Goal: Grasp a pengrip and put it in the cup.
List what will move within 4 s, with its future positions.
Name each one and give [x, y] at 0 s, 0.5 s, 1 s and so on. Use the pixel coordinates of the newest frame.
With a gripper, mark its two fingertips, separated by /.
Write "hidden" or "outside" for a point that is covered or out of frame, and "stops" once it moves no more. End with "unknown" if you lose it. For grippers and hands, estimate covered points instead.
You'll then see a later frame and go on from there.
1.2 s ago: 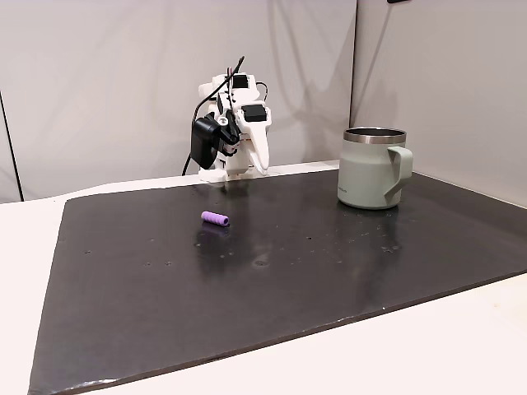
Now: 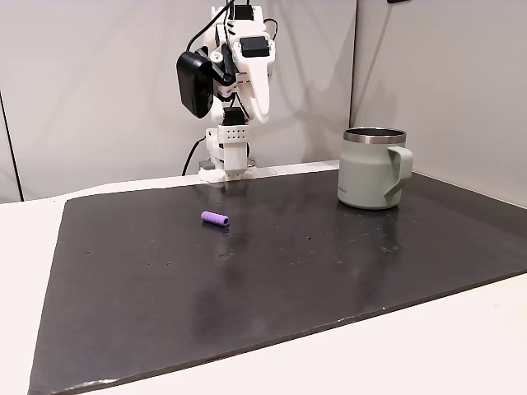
purple pen grip: [215, 219] [215, 219] [215, 219] [215, 219] [212, 220] [223, 201] [267, 150] [316, 119] [353, 103]
white robot gripper: [265, 116]/[264, 123] [242, 170]/[243, 171] [222, 195]/[228, 190] [201, 215]/[212, 205] [206, 231]/[214, 220] [223, 207]/[225, 201] [271, 155]/[267, 151] [323, 122]/[315, 119] [361, 105]/[349, 104]

